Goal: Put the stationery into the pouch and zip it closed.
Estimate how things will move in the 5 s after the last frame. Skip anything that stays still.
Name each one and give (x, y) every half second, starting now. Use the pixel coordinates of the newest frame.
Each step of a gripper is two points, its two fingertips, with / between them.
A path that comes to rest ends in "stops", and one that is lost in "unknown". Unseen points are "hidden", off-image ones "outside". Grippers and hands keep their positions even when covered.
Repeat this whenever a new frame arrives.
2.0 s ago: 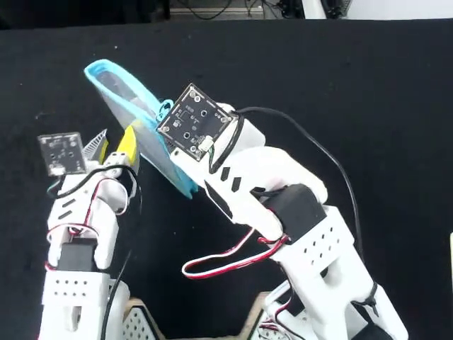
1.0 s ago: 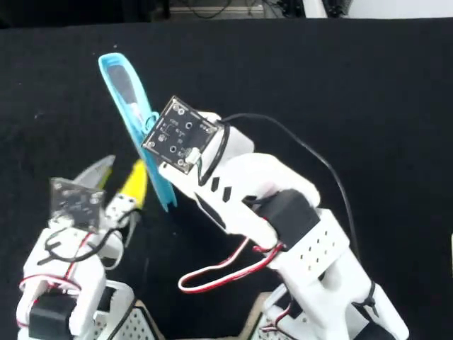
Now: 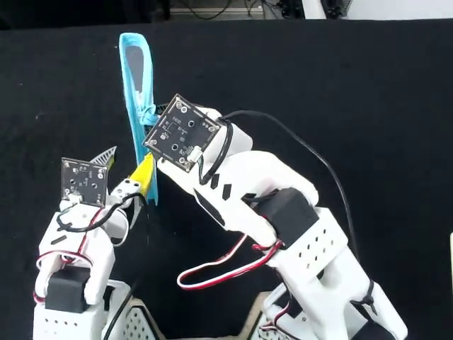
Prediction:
translucent pouch with blue trim: (140, 115) (157, 120) (159, 119) (171, 115) (180, 118) (178, 118) (177, 118) (176, 118) (177, 119) stops
left gripper: (116, 147)/(151, 152) (105, 142)/(138, 144) (109, 140)/(141, 142) (134, 142)/(147, 152) (148, 154)/(154, 157) (146, 154)/(153, 157) stops
right gripper: (144, 120)/(154, 109) (144, 120)/(154, 109) (144, 120)/(154, 109) (147, 130)/(155, 119) (173, 161)/(184, 149) (182, 154)/(194, 142) (192, 148)/(204, 135) (201, 141)/(214, 128) (212, 133)/(225, 119) (220, 127)/(234, 113) (222, 128)/(237, 113)

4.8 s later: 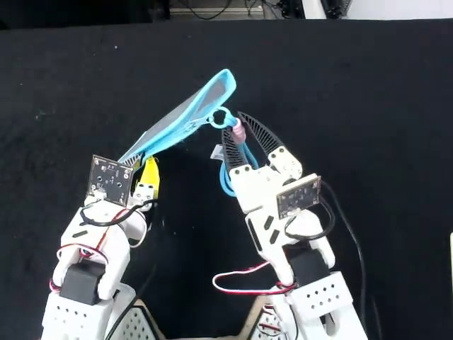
translucent pouch with blue trim: (178, 121) (179, 122) (179, 122) (180, 123) (180, 124) (181, 126) (182, 126) (182, 125) (183, 123) (177, 129) (171, 136)
left gripper: (144, 153)/(151, 156) (144, 153)/(151, 156) (144, 153)/(151, 156) (144, 153)/(151, 157) (147, 156)/(154, 160) (151, 161)/(161, 164) (154, 158)/(165, 162) (159, 152)/(169, 156) (163, 146)/(173, 150) (158, 158)/(171, 164) (147, 174)/(163, 182)
right gripper: (223, 126)/(238, 111) (221, 130)/(235, 115) (219, 134)/(233, 119) (219, 136)/(232, 121) (216, 137)/(230, 124) (209, 140)/(222, 128) (204, 142)/(218, 131) (205, 140)/(218, 131) (206, 138)/(219, 130) (196, 150)/(209, 139) (184, 164)/(196, 149)

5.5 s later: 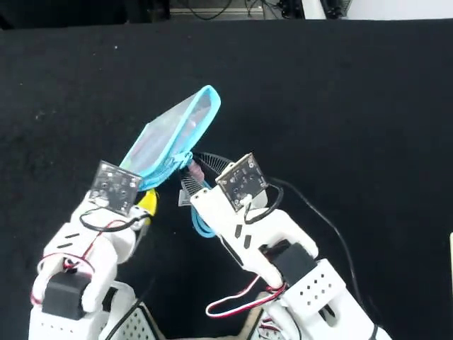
left gripper: (135, 177)/(154, 188) (142, 172)/(162, 182) (143, 166)/(166, 178) (145, 161)/(169, 175) (148, 160)/(166, 173) (150, 165)/(159, 172) (151, 164)/(160, 173) stops
right gripper: (180, 167)/(192, 153) (179, 167)/(192, 153) (179, 167)/(192, 153) (179, 167)/(192, 152) (179, 166)/(192, 151) (184, 159)/(196, 145) (193, 148)/(205, 132) (204, 141)/(216, 125) (208, 138)/(221, 122) stops

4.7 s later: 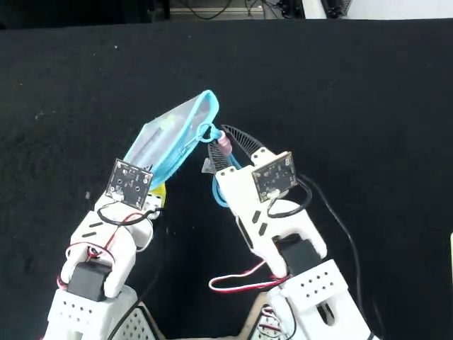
translucent pouch with blue trim: (171, 142) (171, 143) (171, 144) (170, 147) (170, 148) (170, 148) (170, 149) (169, 150) (164, 151) stops
right gripper: (209, 140)/(221, 125) (210, 140)/(222, 125) (217, 137)/(230, 123) (227, 133)/(241, 117) (237, 129)/(251, 114) (240, 128)/(256, 113) (250, 125)/(266, 112) stops

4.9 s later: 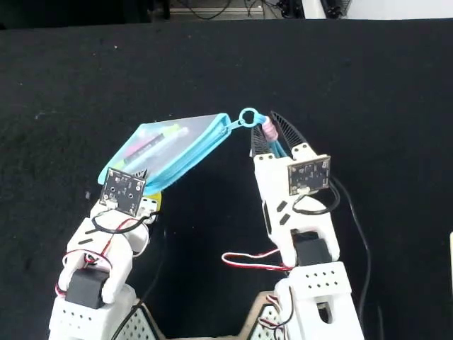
translucent pouch with blue trim: (164, 151) (160, 152) (126, 145) (71, 133) (54, 117) (81, 103) (87, 84) (104, 80) (138, 106) (172, 133) (192, 149)
green and black marker: (145, 147) (142, 147) hidden hidden hidden hidden hidden hidden hidden hidden (187, 144)
white pen: (156, 149) (153, 149) hidden hidden hidden hidden hidden hidden hidden hidden (180, 152)
light blue pen: (154, 147) (150, 147) hidden hidden hidden hidden hidden hidden hidden hidden (196, 137)
pink eraser: (135, 148) (133, 148) hidden hidden hidden hidden hidden hidden hidden hidden (161, 172)
left gripper: (147, 169)/(156, 178) (143, 170)/(152, 178) (113, 164)/(122, 169) (66, 154)/(75, 154) (52, 138)/(61, 136) (76, 123)/(85, 121) (84, 102)/(92, 102) (88, 86)/(103, 89) (89, 86)/(116, 91) (90, 86)/(130, 94) (96, 104)/(138, 112)
right gripper: (254, 123)/(271, 110) (247, 132)/(264, 121) (248, 133)/(262, 125) (255, 129)/(264, 125) (259, 127)/(265, 125) (259, 127)/(265, 125) (259, 127)/(265, 125) (259, 127)/(265, 125) (259, 127)/(265, 125) (259, 127)/(265, 125) (266, 134)/(272, 133)

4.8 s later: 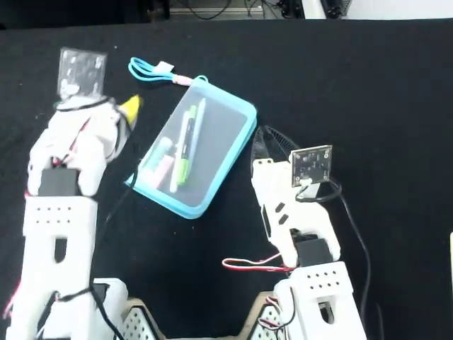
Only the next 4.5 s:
left gripper: (91, 86)/(139, 96) (105, 130)/(138, 137) (119, 174)/(137, 179) (122, 207)/(132, 212) (98, 222)/(108, 225) (86, 227)/(97, 229) (93, 226)/(104, 229) (98, 226)/(108, 229) stops
right gripper: (259, 127)/(265, 125) (276, 146)/(282, 144) (293, 165)/(299, 164) (298, 192)/(304, 190) (292, 217)/(299, 216) (292, 225)/(298, 224) (287, 226)/(294, 225) stops

